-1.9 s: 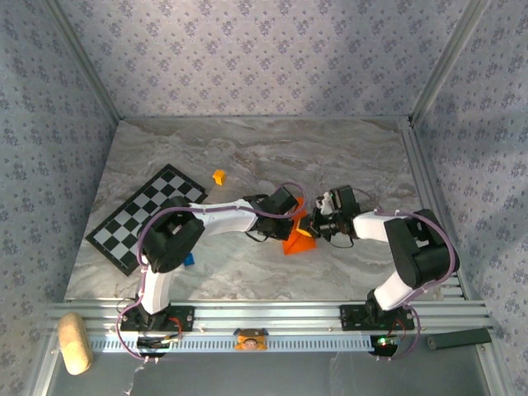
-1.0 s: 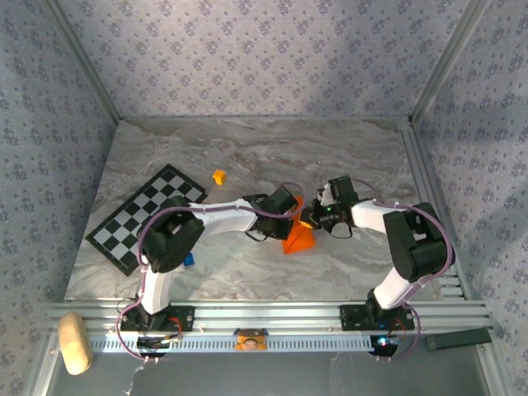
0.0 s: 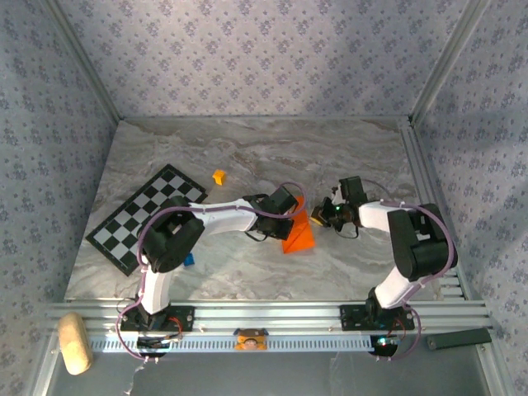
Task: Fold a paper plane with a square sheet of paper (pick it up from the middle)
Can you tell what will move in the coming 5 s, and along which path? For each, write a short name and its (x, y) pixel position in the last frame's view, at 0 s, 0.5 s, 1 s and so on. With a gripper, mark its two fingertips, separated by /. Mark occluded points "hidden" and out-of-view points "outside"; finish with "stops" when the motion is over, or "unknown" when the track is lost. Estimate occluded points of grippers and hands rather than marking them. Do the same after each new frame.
robot's left gripper: (282, 232)/(282, 232) (282, 232)/(282, 232) (281, 232)/(282, 232) (275, 221)/(282, 223) (293, 239)/(295, 240) (295, 244)/(295, 244) (292, 246)/(292, 246) (291, 247)/(291, 247) (291, 247)/(291, 247) (286, 250)/(287, 250) (281, 254)/(281, 254)
robot's right gripper: (311, 217)/(311, 217) (297, 221)/(297, 221) (298, 230)/(298, 230) stops

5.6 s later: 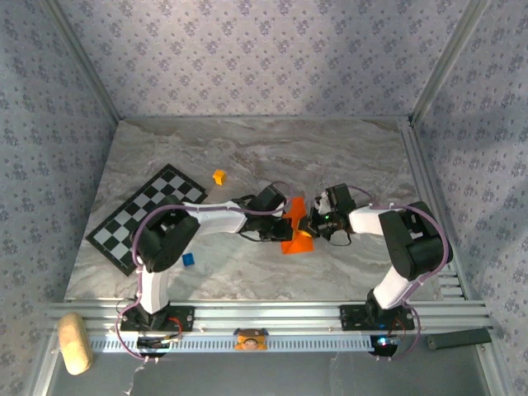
robot's left gripper: (291, 239)/(291, 239) (288, 241)/(288, 241) (288, 241)/(288, 241) (288, 240)/(288, 240) (287, 240)/(287, 240) (294, 229)/(294, 229) (300, 233)/(300, 233) (294, 239)/(294, 239) (288, 243)/(288, 243) (278, 248)/(279, 248) (291, 239)/(292, 239)
robot's right gripper: (298, 229)/(298, 230) (299, 225)/(299, 225) (296, 232)/(297, 232) (309, 217)/(309, 217) (300, 226)/(300, 226) stops

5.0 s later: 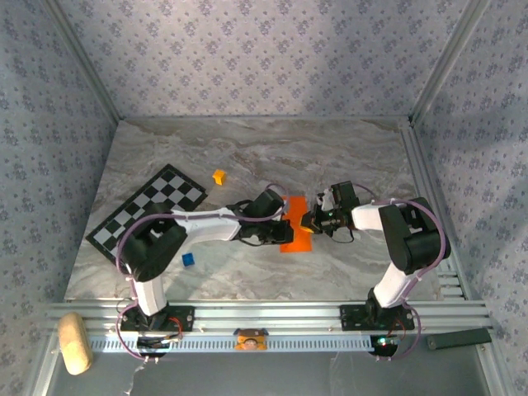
robot's left gripper: (291, 240)/(292, 239) (286, 249)/(287, 249) (277, 254)/(278, 254) (294, 225)/(294, 225) (288, 237)/(288, 237) (287, 237)/(287, 237) (288, 231)/(289, 230) (283, 226)/(284, 226) stops
robot's right gripper: (300, 226)/(300, 226) (300, 226)/(300, 226) (300, 226)/(300, 226) (300, 225)/(300, 225) (303, 222)/(303, 222) (296, 231)/(296, 231) (311, 221)/(313, 222) (305, 238)/(311, 243) (303, 246)/(310, 251) (299, 241)/(307, 247) (294, 228)/(303, 235)

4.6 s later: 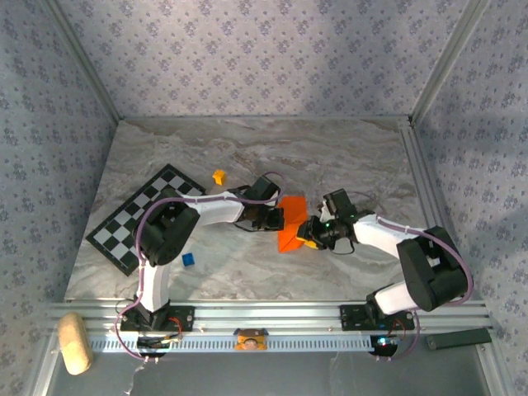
orange paper sheet: (292, 223) (292, 223) (292, 223) (293, 223) (294, 224) (293, 224) (290, 224) (288, 224) (283, 223) (278, 222) (278, 223)
robot's left gripper: (281, 228)/(282, 228) (281, 228)/(282, 228) (281, 228)/(282, 228) (282, 229)/(282, 229) (280, 229)/(285, 228) (259, 212)/(270, 211) (219, 211)/(231, 207) (186, 218)/(197, 211) (190, 221)/(202, 215) (232, 217)/(243, 214) (247, 221)/(257, 218)
robot's right gripper: (298, 237)/(305, 242) (294, 226)/(303, 233) (296, 222)/(302, 227) (299, 225)/(302, 227) (301, 224)/(301, 224) (312, 207)/(312, 208) (324, 202)/(324, 202) (283, 216)/(285, 216) (263, 218)/(275, 217) (285, 225)/(286, 225) (289, 240)/(289, 240)

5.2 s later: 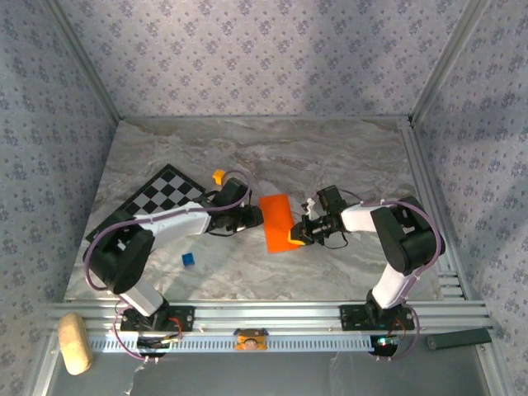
robot's left gripper: (250, 224)/(260, 220) (258, 230)/(267, 226) (261, 231)/(268, 227) (262, 230)/(267, 228) (265, 226)/(270, 224) (264, 228)/(271, 224) (266, 228)/(271, 225) (268, 227)/(269, 227) stops
robot's right gripper: (289, 240)/(289, 240) (289, 240)/(289, 240) (289, 240)/(289, 240) (289, 240)/(289, 240) (289, 240)/(289, 240) (289, 240)/(289, 240) (289, 239)/(289, 240) (290, 239)/(290, 239) (289, 232)/(297, 233) (271, 255)/(281, 242) (266, 253)/(275, 240)

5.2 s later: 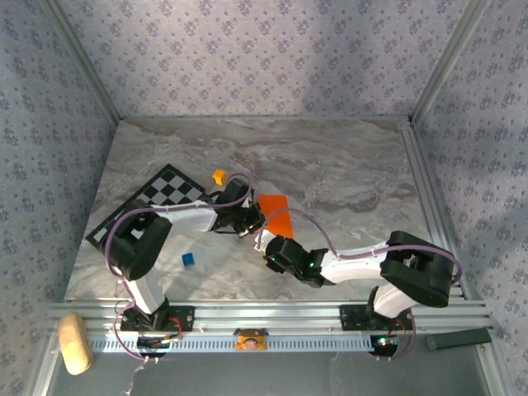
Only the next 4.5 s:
robot's left gripper: (266, 226)/(266, 226) (265, 227)/(265, 227) (257, 227)/(265, 221) (246, 209)/(255, 205) (261, 204)/(265, 202) (268, 216)/(270, 215) stops
robot's right gripper: (268, 250)/(274, 242) (273, 243)/(273, 243) (276, 241)/(276, 241) (268, 241)/(268, 241) (269, 242)/(269, 242) (270, 244)/(270, 244) (276, 241)/(276, 241) (279, 237)/(279, 237) stops

